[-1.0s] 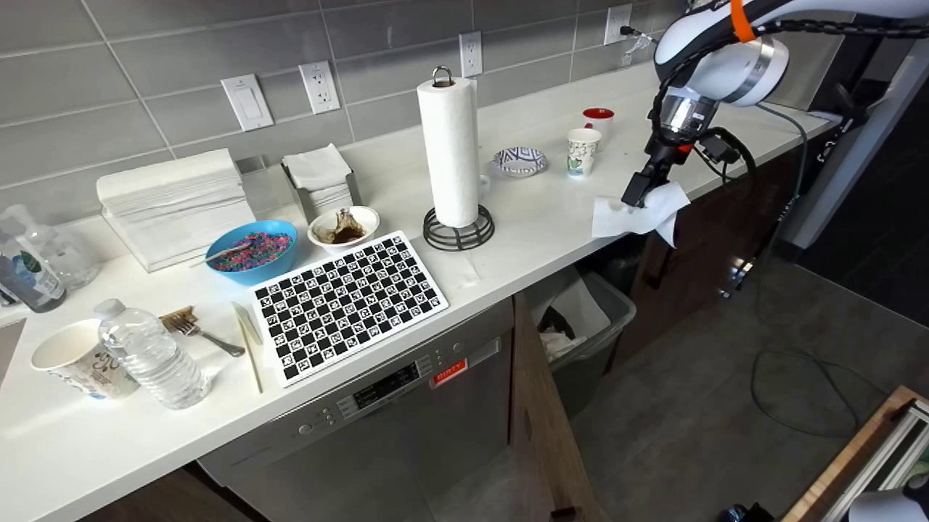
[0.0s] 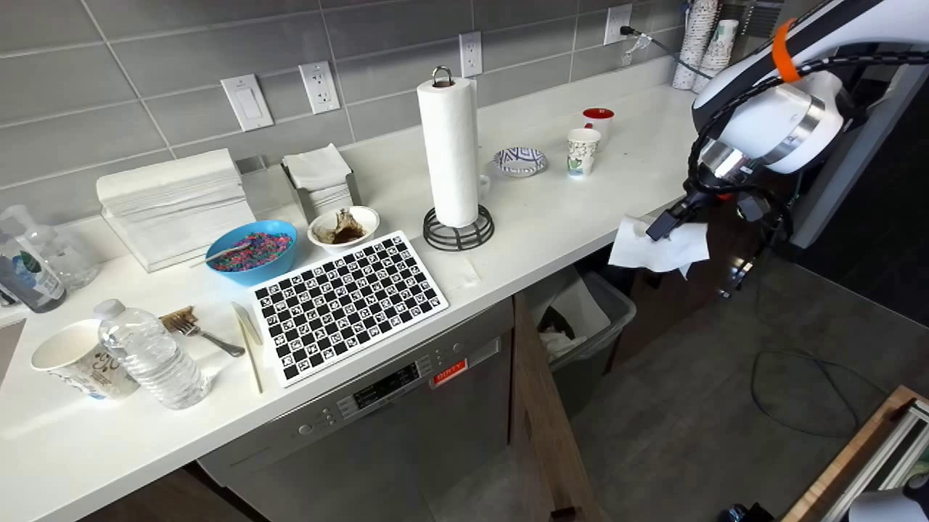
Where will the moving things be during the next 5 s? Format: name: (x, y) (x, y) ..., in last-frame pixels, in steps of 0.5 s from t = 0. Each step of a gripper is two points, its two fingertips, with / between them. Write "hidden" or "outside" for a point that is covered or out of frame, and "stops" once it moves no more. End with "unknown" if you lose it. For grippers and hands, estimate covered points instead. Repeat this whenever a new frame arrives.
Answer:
white paper towel sheet: (658, 246) (656, 257) (656, 302) (646, 313) (634, 312) (623, 307) (613, 302) (600, 297) (589, 293) stops
gripper: (653, 246)/(653, 246) (650, 258)/(650, 258) (647, 305)/(647, 305) (637, 317)/(637, 317) (623, 318)/(623, 318) (608, 313)/(608, 313) (600, 304)/(600, 304) (591, 301)/(591, 301) (581, 294)/(581, 294) (575, 290)/(575, 290) (571, 286)/(571, 286)

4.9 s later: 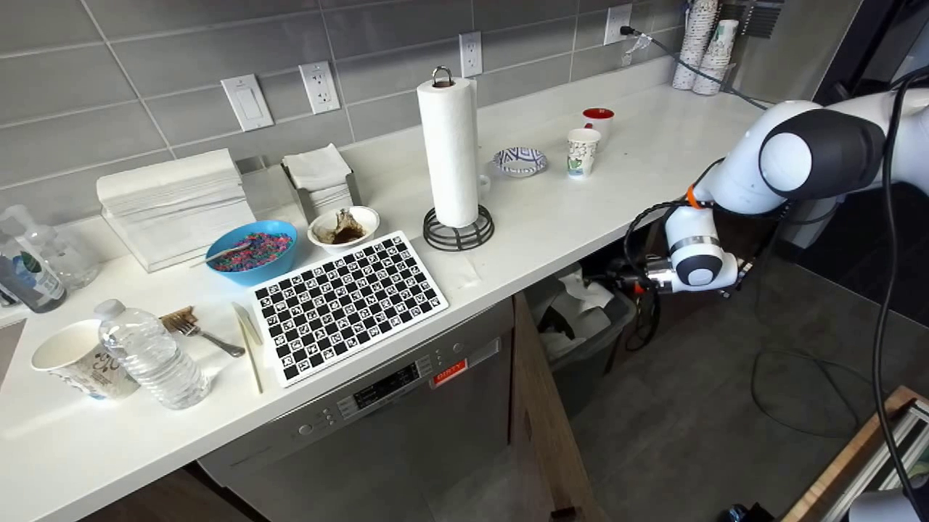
white paper towel sheet: (584, 290) (582, 289) (578, 294) (568, 307) (560, 320) stops
gripper: (572, 287)/(572, 287) (569, 285)/(569, 285) (568, 286)/(567, 284) (572, 290)/(567, 279) (573, 295)/(569, 277) (582, 313)/(574, 292) (609, 329)/(594, 312) (642, 325)/(624, 318) (656, 294)/(633, 294) (659, 266)/(634, 274) (659, 238)/(633, 252)

